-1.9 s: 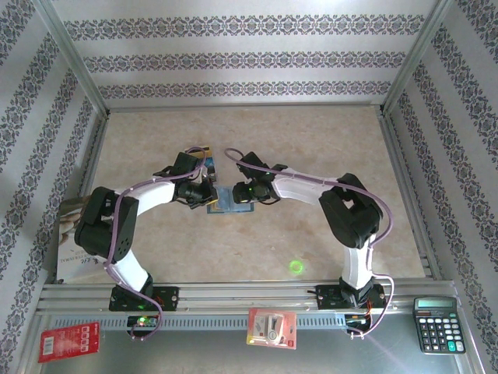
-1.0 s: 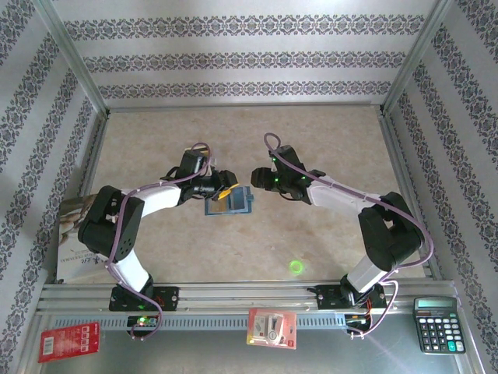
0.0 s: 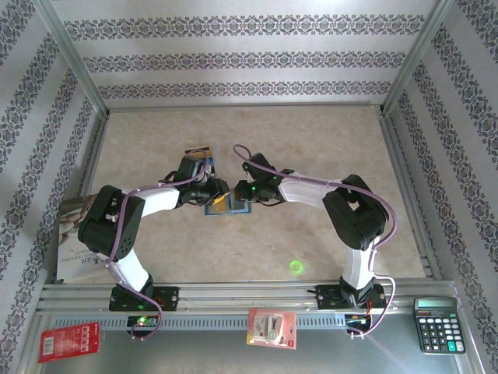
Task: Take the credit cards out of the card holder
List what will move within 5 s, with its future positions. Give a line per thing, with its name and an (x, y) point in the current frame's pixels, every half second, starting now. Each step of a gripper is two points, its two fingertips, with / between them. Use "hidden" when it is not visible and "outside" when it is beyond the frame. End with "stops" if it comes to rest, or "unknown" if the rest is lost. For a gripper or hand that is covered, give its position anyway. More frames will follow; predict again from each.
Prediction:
blue credit card: (238, 199) (238, 199) (238, 199) (238, 199) (237, 199) (236, 198) (235, 198) (229, 194) (218, 188) (224, 179) (226, 176)
robot's left gripper: (224, 196)/(229, 191) (225, 200)/(229, 196) (224, 199)/(228, 196) (224, 199)/(228, 196) (224, 199)/(227, 197) (225, 199)/(228, 197) (226, 198)/(227, 198) (220, 196)/(220, 196) (207, 185)/(207, 185) (218, 176)/(218, 176) (218, 177)/(218, 177)
robot's right gripper: (238, 195)/(243, 196) (238, 198)/(244, 198) (241, 194)/(247, 195) (241, 196)/(246, 197) (241, 194)/(246, 194) (240, 196)/(244, 196) (239, 196)/(243, 196) (240, 196)/(243, 196) (237, 184)/(245, 186) (226, 172)/(232, 177) (228, 172)/(229, 173)

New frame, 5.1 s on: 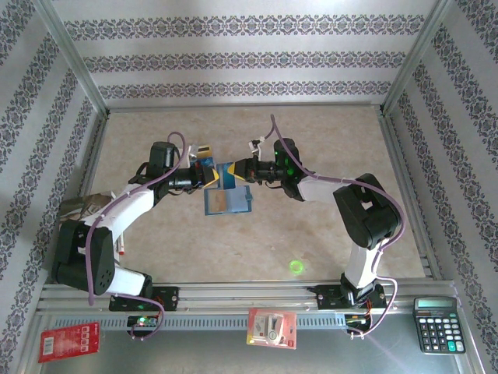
blue credit card: (226, 176) (224, 174) (223, 171) (220, 167) (212, 156) (204, 161) (202, 167) (203, 166) (203, 166) (206, 164) (210, 163)
robot's left gripper: (218, 177)/(218, 177) (216, 170)/(220, 165) (219, 163)/(221, 161) (217, 165)/(217, 165) (210, 151)/(210, 151) (202, 150)/(202, 150) (197, 150)/(205, 152) (182, 163)/(196, 161) (184, 176)/(197, 170) (191, 173)/(203, 167) (199, 175)/(208, 168)
robot's right gripper: (229, 171)/(229, 171) (227, 166)/(227, 166) (227, 162)/(227, 162) (241, 163)/(243, 165) (249, 165)/(256, 171) (257, 162)/(271, 171) (257, 166)/(271, 175) (230, 178)/(243, 188) (221, 171)/(233, 183) (223, 169)/(234, 181) (221, 169)/(230, 179)

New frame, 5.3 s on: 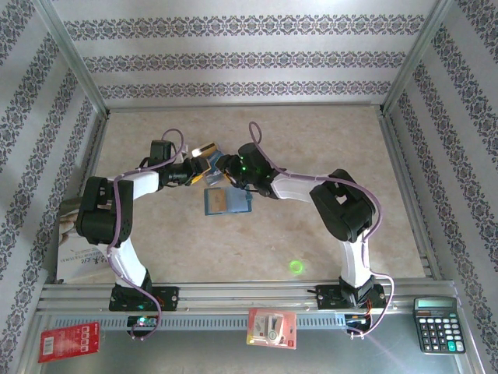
blue credit card: (212, 162) (213, 161) (213, 161) (213, 161) (213, 160) (212, 159) (211, 158) (212, 157) stops
robot's left gripper: (202, 174)/(210, 167) (206, 176)/(213, 169) (206, 175)/(211, 170) (206, 175)/(211, 170) (206, 176)/(211, 172) (206, 176)/(211, 172) (206, 176)/(211, 172) (202, 173)/(208, 168) (196, 165)/(204, 156) (203, 158)/(208, 150) (207, 152)/(208, 151)
robot's right gripper: (218, 165)/(225, 174) (217, 161)/(225, 168) (217, 163)/(224, 168) (217, 163)/(223, 168) (218, 161)/(224, 167) (217, 162)/(221, 165) (218, 161)/(219, 163) (219, 162)/(219, 162) (217, 149)/(217, 149) (219, 159)/(219, 159) (220, 157)/(220, 157)

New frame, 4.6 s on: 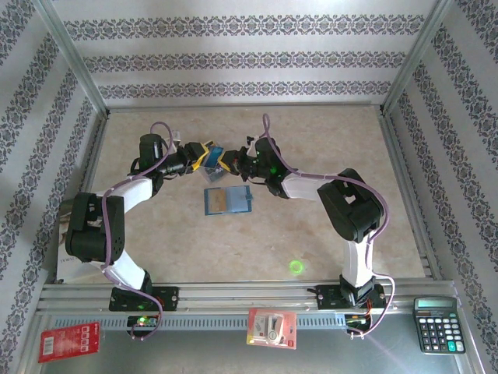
blue credit card: (212, 157) (213, 153) (205, 149) (207, 152) (209, 154) (210, 157) stops
robot's left gripper: (204, 157)/(208, 150) (208, 150)/(208, 150) (201, 147)/(201, 147) (202, 143)/(202, 143) (210, 149)/(210, 149) (211, 153)/(211, 153) (206, 148)/(212, 154) (178, 137)/(200, 141) (155, 162)/(181, 157) (147, 175)/(172, 164) (160, 176)/(182, 164)
robot's right gripper: (219, 159)/(219, 159) (220, 158)/(220, 158) (237, 153)/(245, 163) (252, 161)/(268, 174) (253, 161)/(269, 173) (253, 160)/(268, 173) (252, 162)/(266, 175) (237, 173)/(257, 181) (218, 194)/(237, 194) (217, 204)/(235, 198) (223, 204)/(239, 199)

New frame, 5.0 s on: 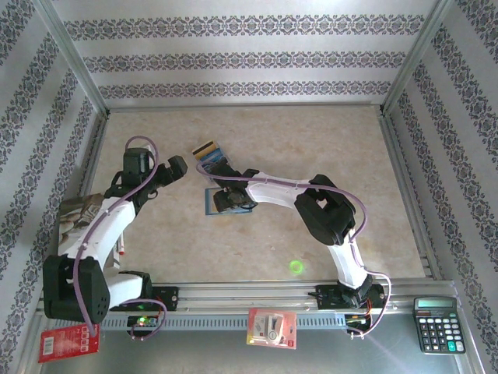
robot's left gripper: (160, 175)/(182, 164) (181, 184)/(194, 175) (207, 200)/(214, 196) (211, 200)/(216, 198) (212, 200)/(216, 198) (212, 199)/(217, 196) (213, 201)/(217, 199) (215, 201)/(220, 199) (218, 197)/(218, 197) (212, 198)/(215, 197) (219, 194)/(227, 190)
robot's right gripper: (223, 204)/(239, 199) (227, 203)/(239, 199) (228, 202)/(239, 199) (228, 201)/(239, 199) (229, 200)/(239, 198) (231, 200)/(240, 198) (230, 200)/(239, 198) (229, 199)/(238, 198) (230, 199)/(241, 198) (239, 193)/(251, 193) (242, 187)/(253, 189)

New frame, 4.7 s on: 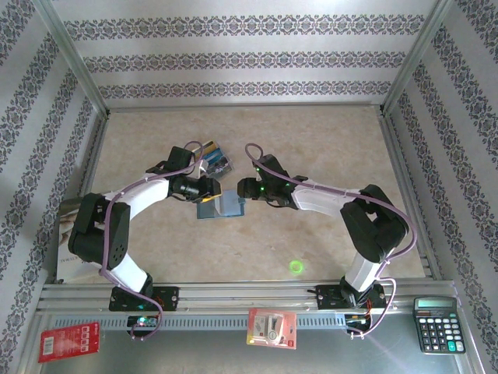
gold credit card: (217, 203) (220, 203) (222, 202) (224, 202) (224, 202) (224, 202) (223, 202) (211, 198) (202, 178) (202, 165) (203, 155)
robot's left gripper: (215, 196)/(221, 193) (221, 194)/(230, 188) (212, 198)/(218, 194) (214, 200)/(218, 196) (215, 202)/(220, 199) (217, 201)/(220, 199) (218, 199)/(219, 198) (207, 195)/(207, 195) (199, 177)/(199, 177) (202, 136)/(202, 136) (209, 132)/(209, 132)
robot's right gripper: (241, 189)/(252, 190) (242, 187)/(253, 188) (237, 191)/(242, 191) (233, 200)/(237, 200) (232, 200)/(237, 200) (232, 200)/(236, 200) (232, 200)/(236, 200) (232, 199)/(237, 199) (232, 180)/(242, 182) (247, 172)/(266, 175) (255, 166)/(276, 171)

